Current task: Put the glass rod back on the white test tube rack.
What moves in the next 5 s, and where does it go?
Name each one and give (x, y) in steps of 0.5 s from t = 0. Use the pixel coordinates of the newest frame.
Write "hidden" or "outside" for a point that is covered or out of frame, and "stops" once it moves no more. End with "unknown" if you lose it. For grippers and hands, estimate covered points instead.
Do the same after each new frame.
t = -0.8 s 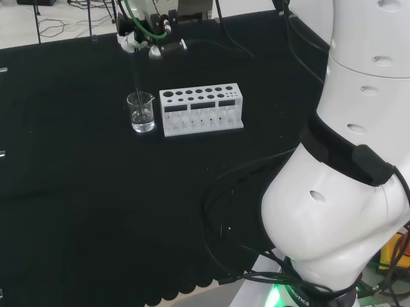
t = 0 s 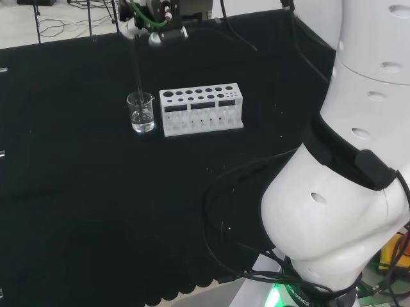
clear glass rod: (137, 66) (154, 48) (176, 34) (212, 31) (226, 39) (222, 46) (219, 51) (219, 57) (220, 63) (222, 73) (222, 79)
robot's hand: (136, 33) (143, 16) (173, 1) (218, 3) (232, 11) (226, 19) (223, 23) (226, 27) (225, 37) (228, 51) (228, 57)

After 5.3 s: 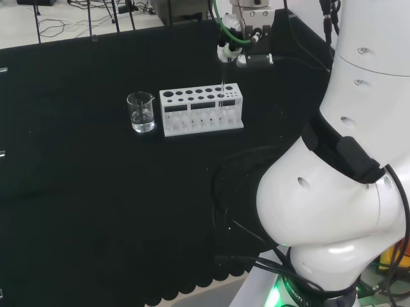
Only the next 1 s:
robot's hand: (230, 58) (234, 58) (240, 54)

